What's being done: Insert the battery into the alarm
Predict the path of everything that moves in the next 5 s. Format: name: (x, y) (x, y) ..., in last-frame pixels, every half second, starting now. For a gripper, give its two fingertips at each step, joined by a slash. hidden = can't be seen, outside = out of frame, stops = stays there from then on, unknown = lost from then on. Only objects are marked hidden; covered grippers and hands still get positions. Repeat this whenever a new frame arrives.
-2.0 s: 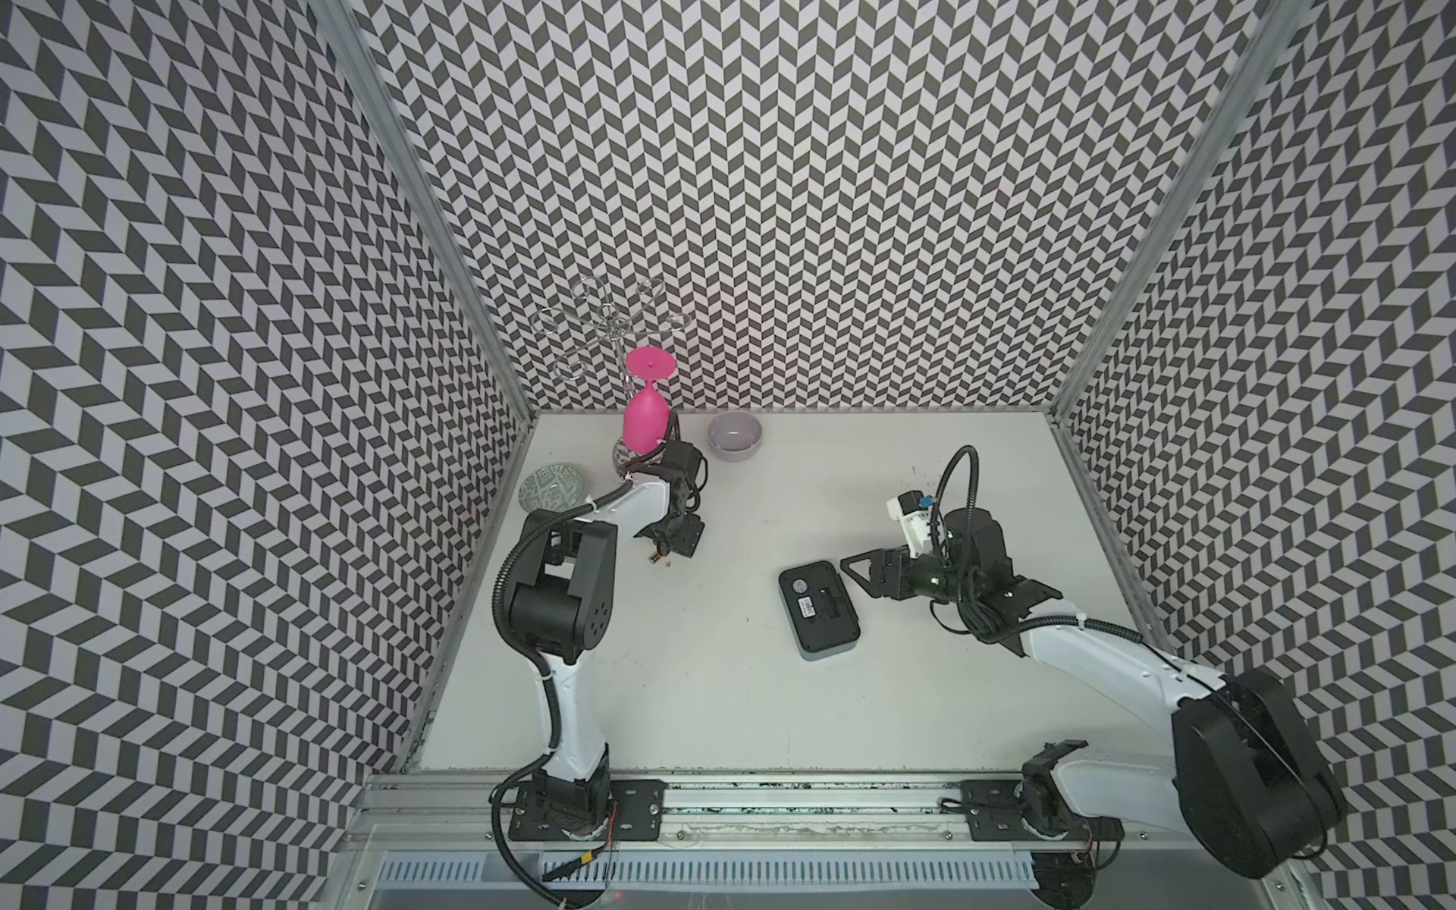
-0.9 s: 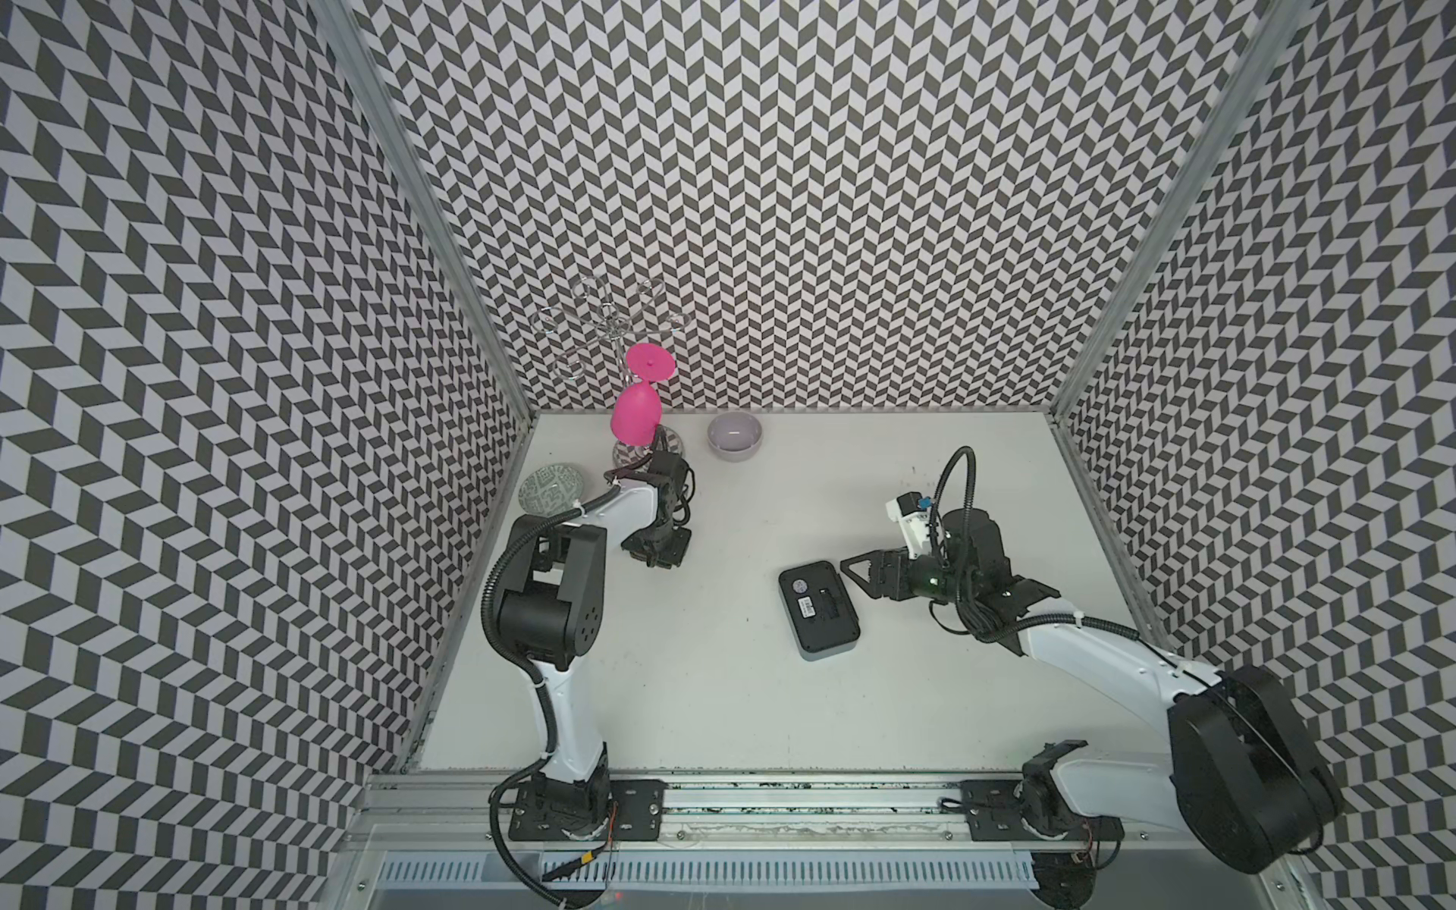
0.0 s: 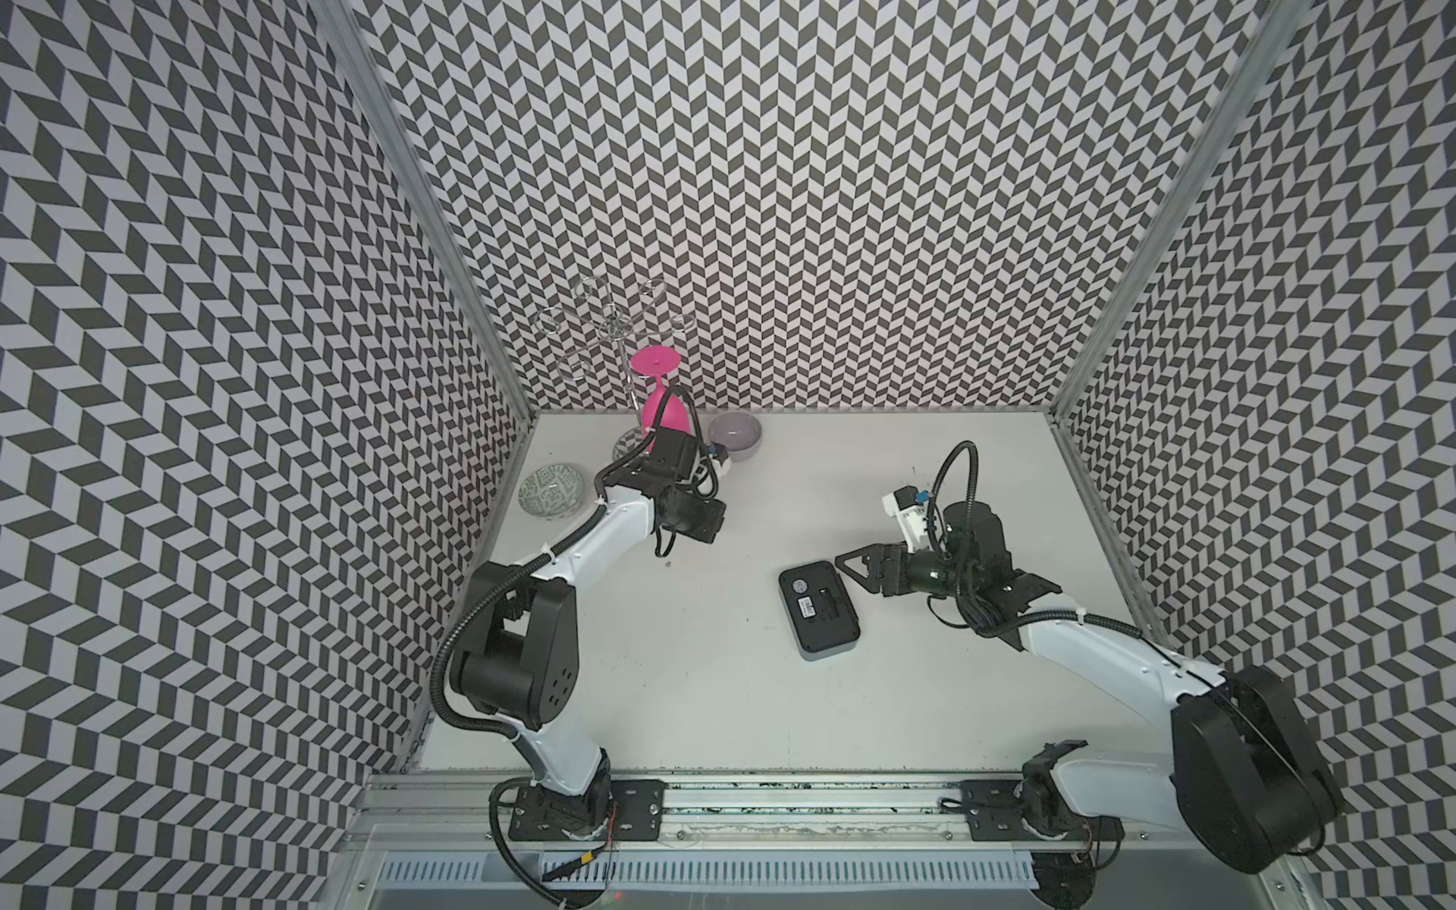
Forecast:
small battery: hidden (814, 541) hidden hidden hidden (860, 557) (860, 557) (860, 557) (858, 551) (869, 548) (828, 594)
robot's left gripper: (714, 521)/(721, 524) (808, 542)/(811, 549) (841, 537)/(843, 546) (852, 538)/(853, 547) (857, 543)/(857, 551) (856, 548)/(856, 556) (855, 553)/(855, 561) (853, 547)/(853, 562) (834, 526)/(850, 591) (766, 519)/(809, 544) (771, 571)/(814, 573)
robot's right gripper: (836, 561)/(862, 558) (839, 545)/(860, 549) (859, 540)/(872, 551) (866, 547)/(871, 557) (865, 556)/(867, 563) (863, 557)/(866, 566) (862, 559)/(865, 566) (863, 560)/(865, 564) (866, 552)/(868, 555) (873, 558)/(878, 558) (834, 602)/(841, 600)

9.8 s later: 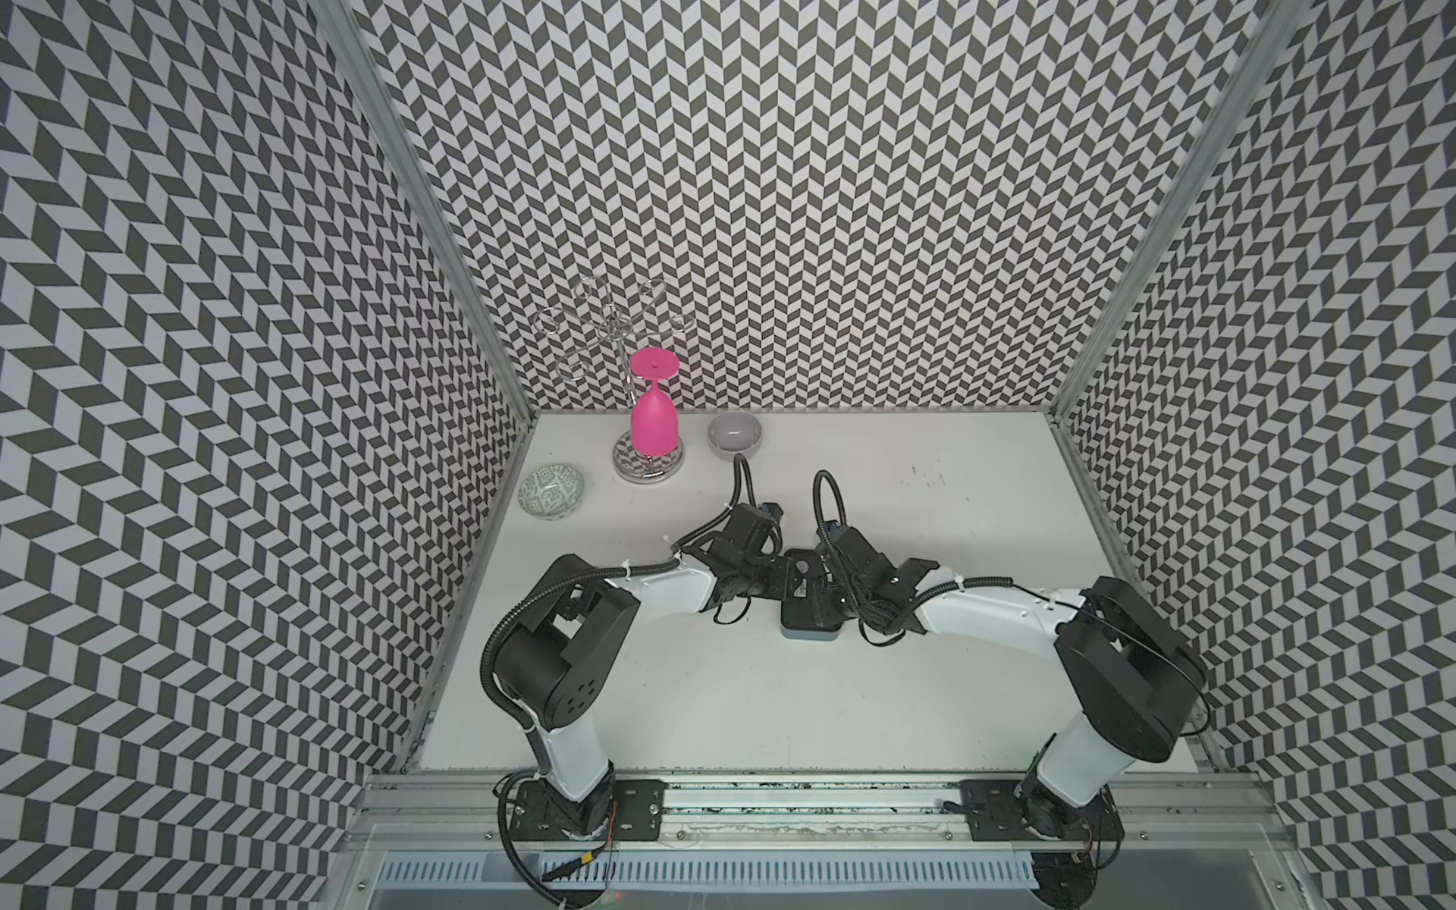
black battery cover: hidden hidden hidden (885, 582) (883, 582) (878, 582) (874, 582) (874, 581) (878, 581) (864, 582) (851, 584)
robot's right gripper: (819, 601)/(822, 600) (820, 596)/(822, 595) (828, 556)/(852, 553) (884, 566)/(904, 570) (879, 578)/(895, 582) (878, 583)/(887, 584) (878, 577)/(885, 579) (882, 578)/(884, 579) (886, 585)/(889, 586) (880, 573)/(882, 574) (842, 581)/(844, 582)

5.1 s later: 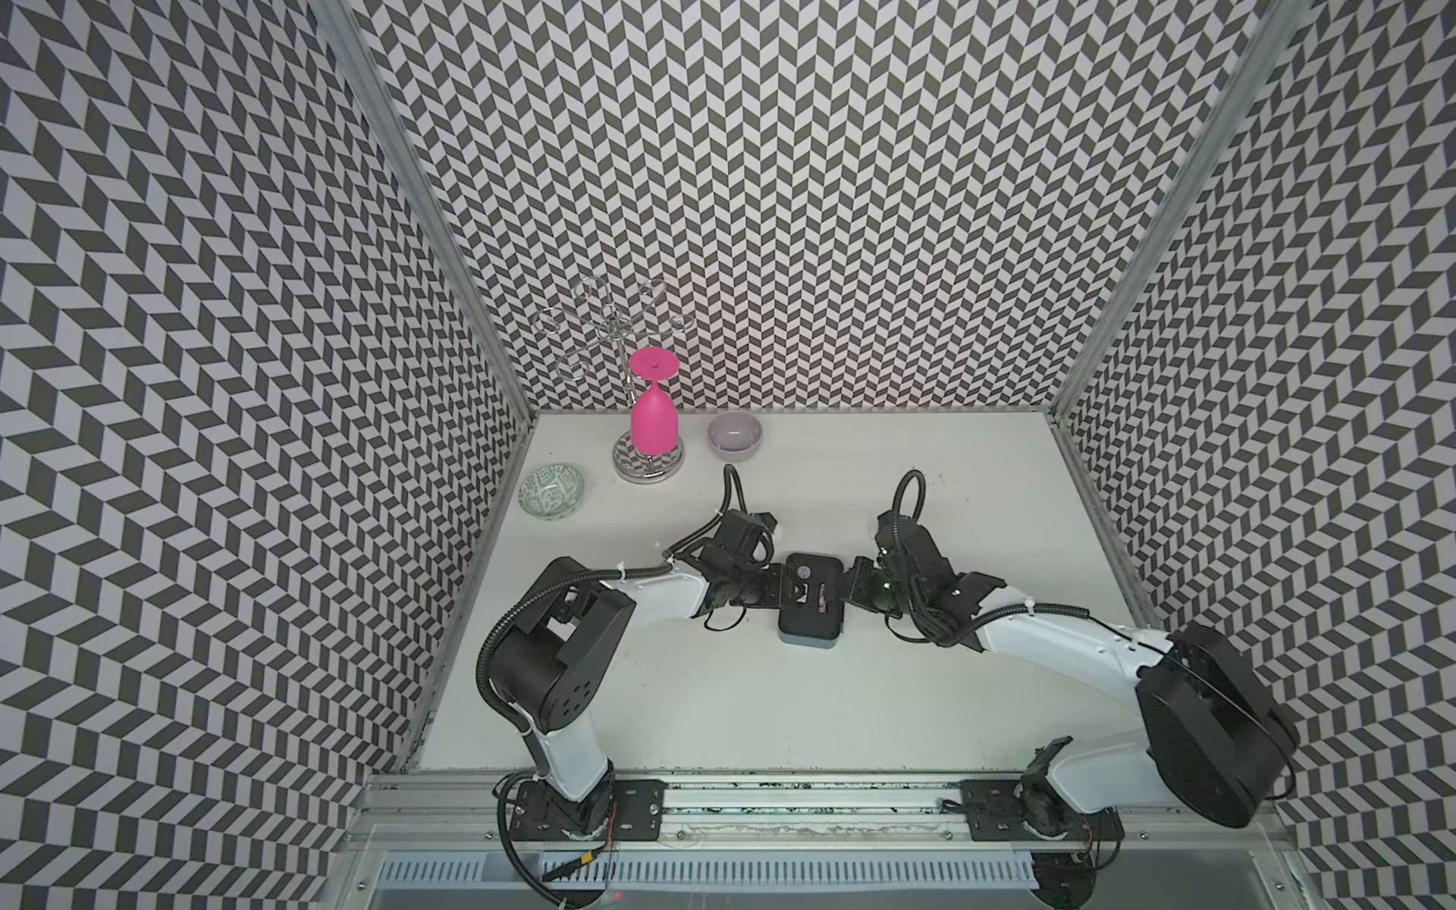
blue alarm clock: (810, 601) (814, 603) (837, 607) stops
robot's left gripper: (783, 592)/(803, 592) (785, 608)/(800, 602) (807, 623)/(826, 615) (794, 604)/(821, 598) stops
robot's right gripper: (837, 581)/(839, 582) (831, 577)/(833, 578) (853, 586)/(855, 586) (859, 588)/(861, 588) (854, 593)/(856, 593) (853, 595)/(855, 595) (851, 597)/(854, 597) (848, 598)/(859, 599) stops

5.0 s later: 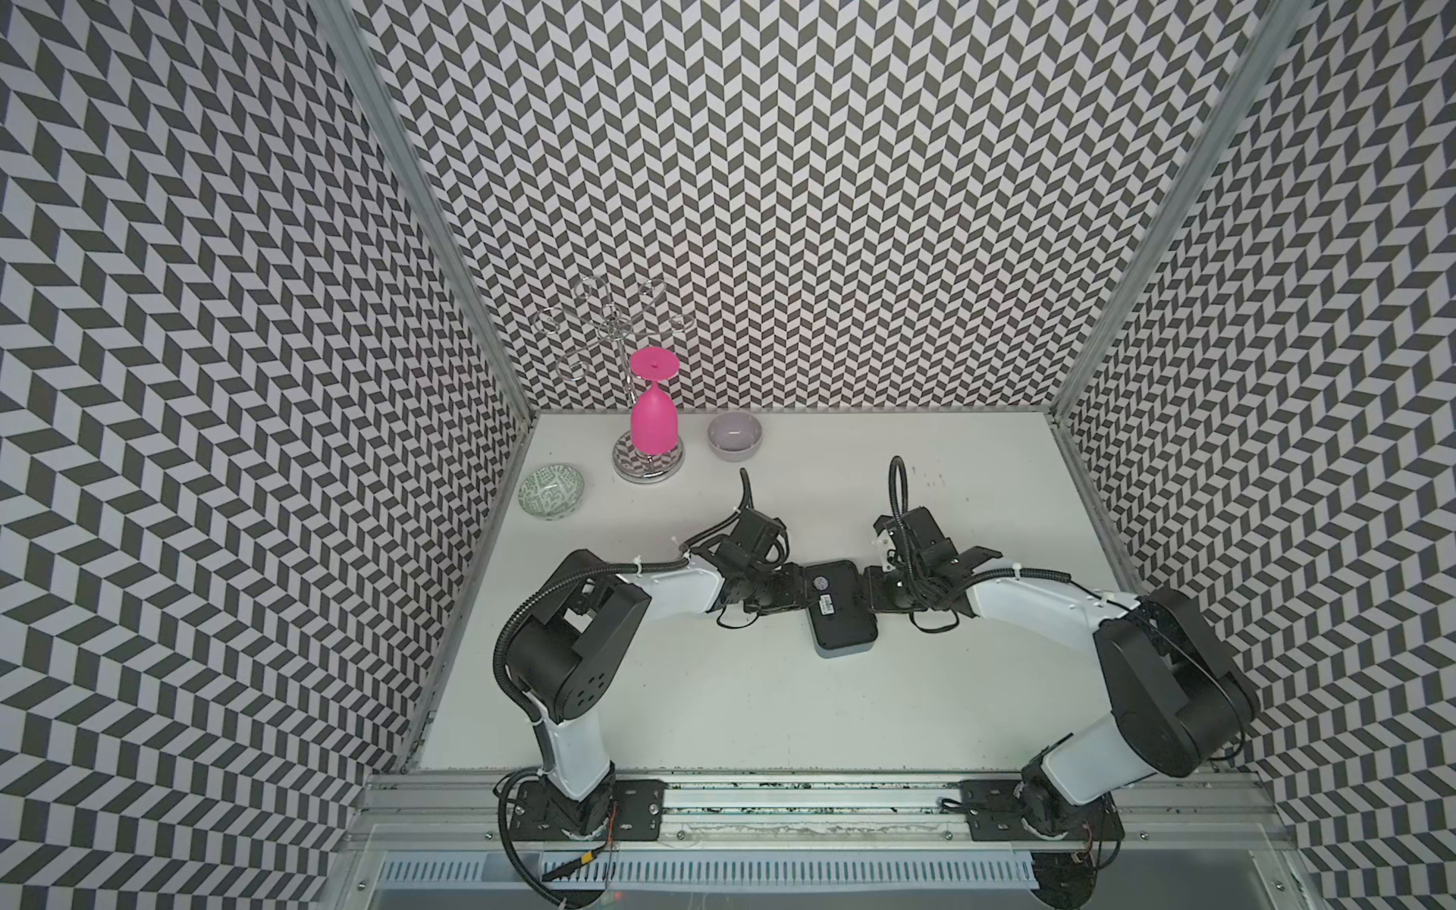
blue alarm clock: (840, 607) (838, 607) (836, 607) (833, 607) (832, 607) (830, 607) (827, 607) (824, 603) (824, 606) (822, 604) (808, 579)
black battery cover: (851, 601) (850, 601) (848, 601) (844, 601) (844, 601) (841, 601) (839, 600) (837, 594) (839, 597) (838, 595) (828, 573)
robot's left gripper: (795, 602)/(819, 597) (795, 602)/(819, 597) (795, 602)/(819, 597) (794, 601)/(818, 597) (783, 599)/(821, 593) (757, 593)/(801, 584) (757, 586)/(801, 580) (764, 584)/(806, 576) (788, 596)/(815, 583) (798, 597)/(812, 587) (796, 577)/(811, 572)
robot's right gripper: (854, 597)/(867, 598) (853, 598)/(867, 599) (849, 603)/(866, 604) (849, 600)/(861, 601) (848, 595)/(870, 594) (841, 570)/(854, 569) (840, 578)/(845, 578) (839, 577)/(843, 577) (839, 584)/(843, 584) (840, 584)/(843, 585) (842, 568)/(859, 573)

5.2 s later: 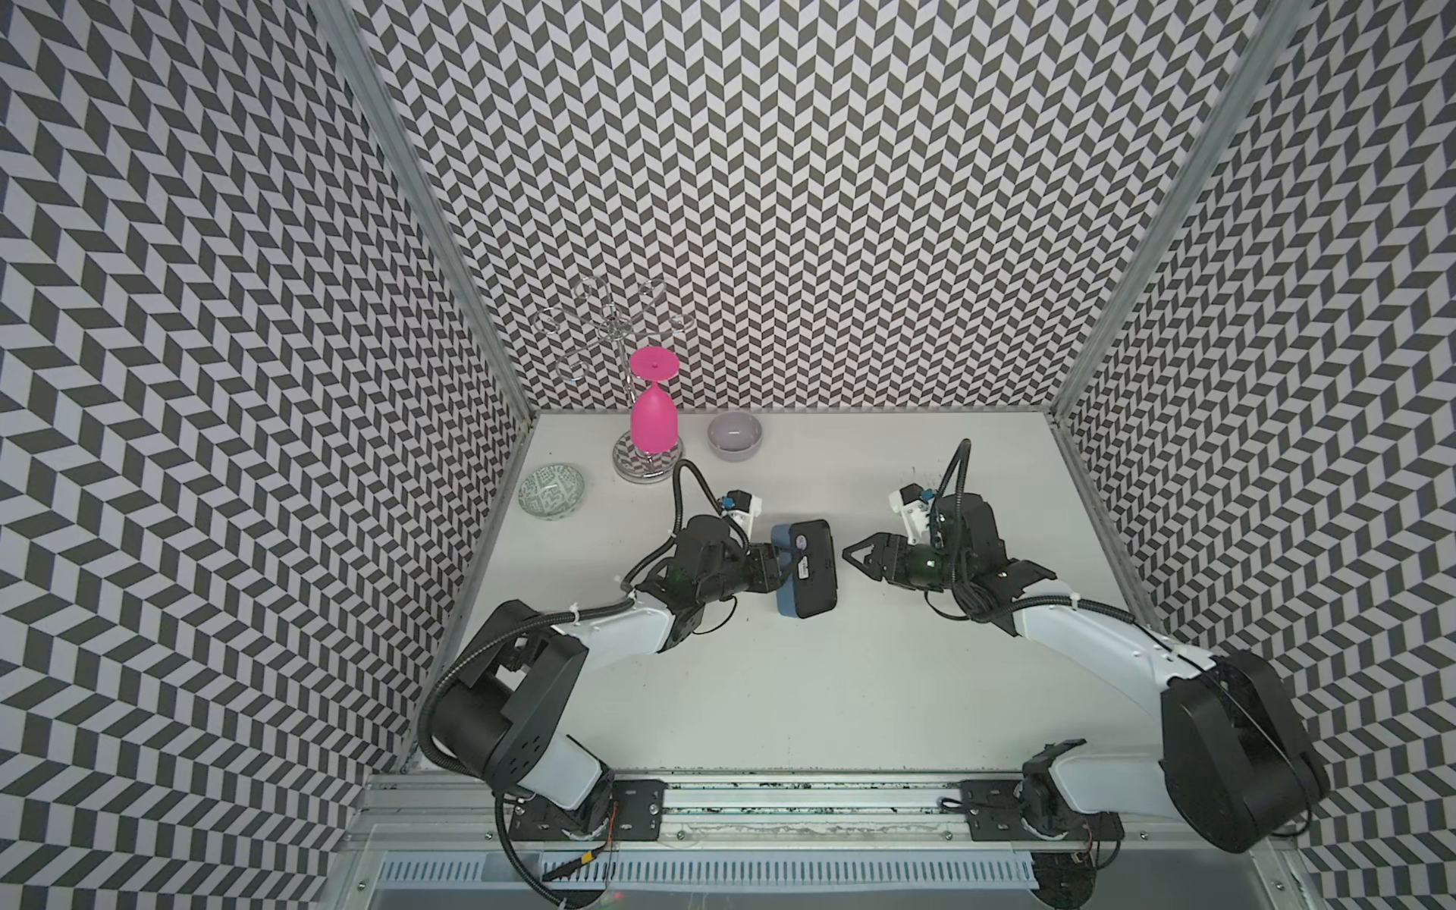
blue alarm clock: (803, 569) (799, 549) (794, 530) (789, 535) (798, 544) (804, 540) (810, 537) (815, 538) (817, 553) stops
robot's left gripper: (785, 553)/(803, 554) (784, 522)/(807, 537) (788, 531)/(808, 549) (798, 545)/(809, 560) (808, 554)/(816, 569) (812, 557)/(818, 572) (819, 556)/(839, 589) (816, 587)/(851, 630) (772, 562)/(822, 607) (743, 553)/(792, 592) (734, 552)/(782, 586)

